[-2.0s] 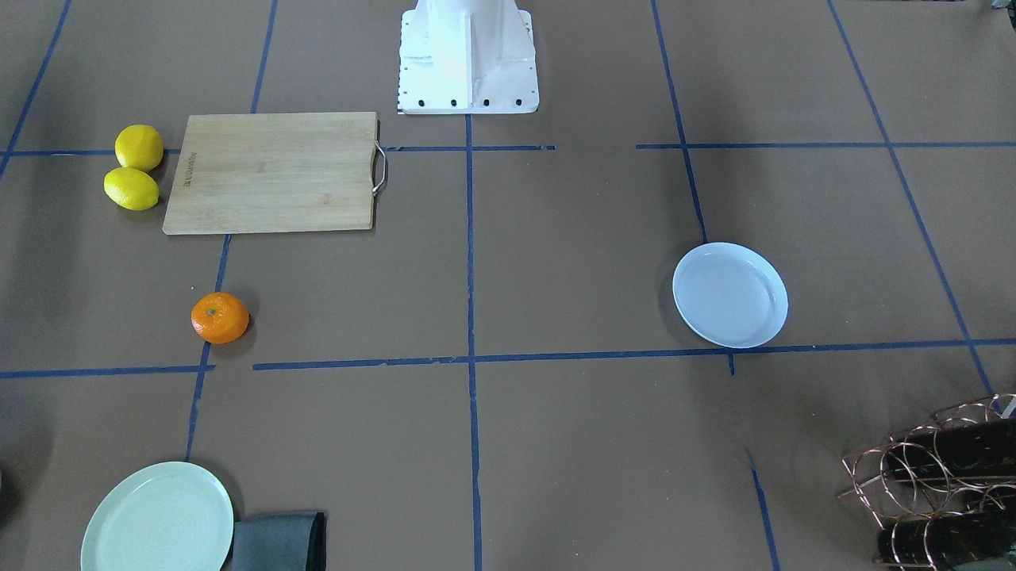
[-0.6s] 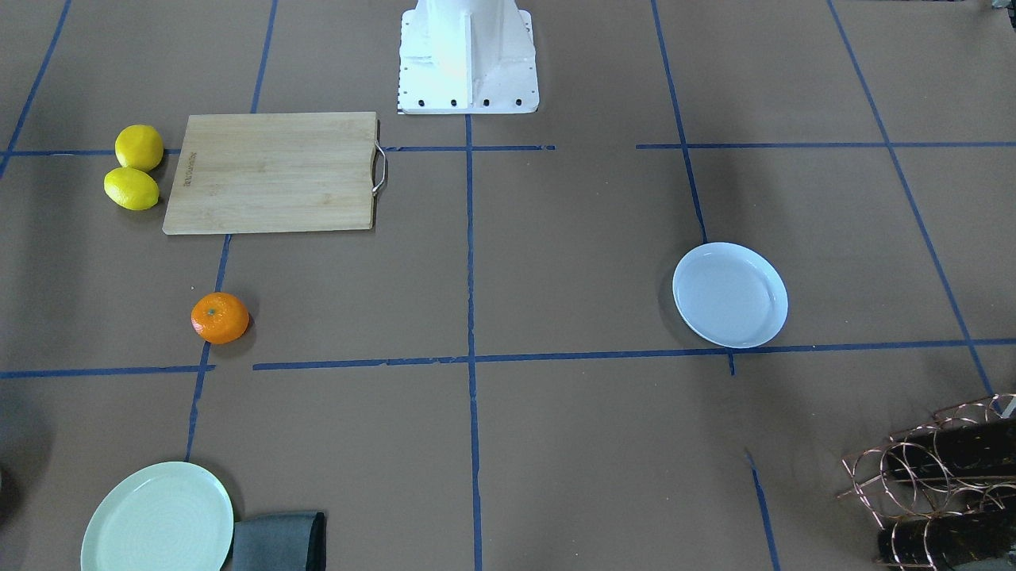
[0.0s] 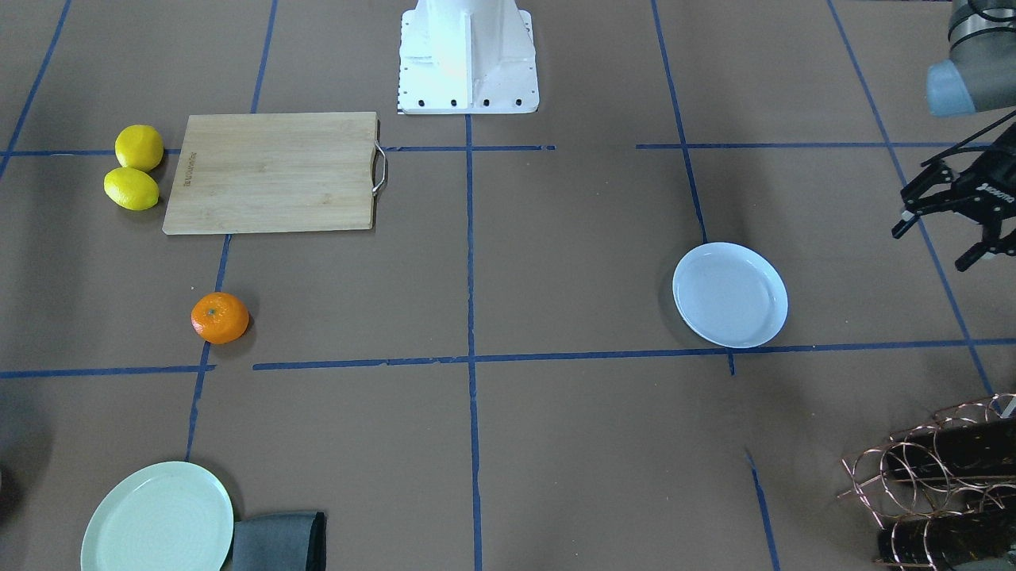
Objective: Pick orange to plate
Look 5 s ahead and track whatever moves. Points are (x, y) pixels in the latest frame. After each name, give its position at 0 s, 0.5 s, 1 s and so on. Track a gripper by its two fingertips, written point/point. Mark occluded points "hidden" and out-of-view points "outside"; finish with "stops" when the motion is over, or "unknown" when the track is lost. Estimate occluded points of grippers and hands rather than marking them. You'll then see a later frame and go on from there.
pale blue plate: (730, 295) (730, 295) (730, 295) (714, 293) (696, 290) (641, 291) (525, 298) (481, 299) stops
robot's left gripper: (959, 269)/(898, 239) (846, 282)/(798, 268) (791, 294)/(768, 291) (786, 298)/(768, 295) (766, 295)/(764, 295) (691, 312)/(690, 311) (559, 304)/(558, 304) (538, 299)/(536, 299) (565, 297)/(518, 288) (708, 293)/(644, 276) (988, 267)/(914, 250)

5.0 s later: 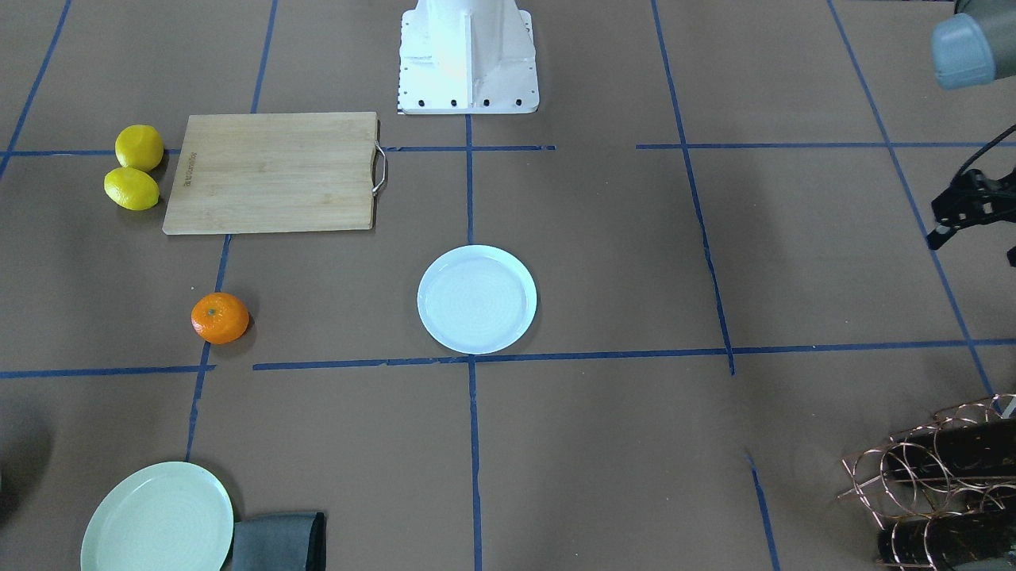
orange: (221, 317) (221, 317) (221, 317) (221, 317) (225, 319) (229, 321) (251, 322) (334, 321) (397, 317) (439, 310) (473, 304)
robot's left gripper: (1008, 261)/(934, 245) outside outside stops
robot's right gripper: outside (93, 238)/(20, 265) (202, 261)/(134, 281) (247, 299)/(184, 313) (255, 306)/(194, 318) (258, 311)/(199, 322) (272, 320)/(225, 330) (359, 318)/(311, 325) (470, 319)/(425, 320) (494, 313)/(451, 312) (499, 305)/(455, 305)

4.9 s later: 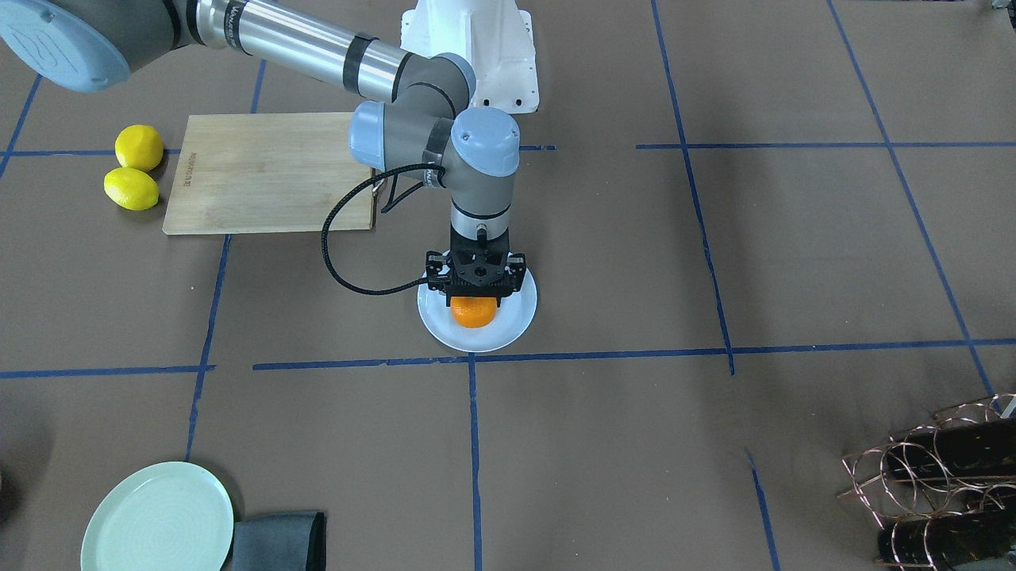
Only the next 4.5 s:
robot's right gripper: (498, 307)/(455, 307) (498, 308)/(441, 311) (340, 330)/(268, 345) outside outside outside outside outside stops

